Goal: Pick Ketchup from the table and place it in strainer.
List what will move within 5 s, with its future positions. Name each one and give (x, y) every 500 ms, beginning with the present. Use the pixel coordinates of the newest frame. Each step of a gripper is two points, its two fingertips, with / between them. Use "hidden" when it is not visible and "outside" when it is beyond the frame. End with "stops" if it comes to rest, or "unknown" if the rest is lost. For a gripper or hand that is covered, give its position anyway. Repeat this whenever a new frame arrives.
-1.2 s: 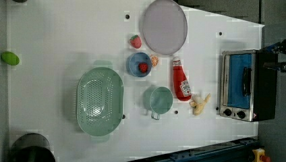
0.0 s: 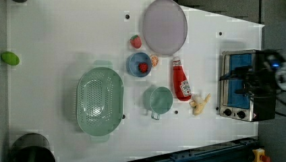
red ketchup bottle: (181, 81) (181, 81) (181, 81) (181, 82) (187, 80) (197, 76) (214, 80) (202, 81) (191, 82) (147, 93) (115, 98)
black robot gripper: (220, 79)/(235, 92) (199, 85)/(222, 85) (193, 82)/(215, 83) (177, 90)/(196, 90) (176, 91)/(191, 91) (186, 88)/(201, 89) (201, 93)/(217, 94) (187, 96)/(205, 98) (173, 99)/(194, 102) (130, 108)/(149, 110) (102, 111)/(122, 113)

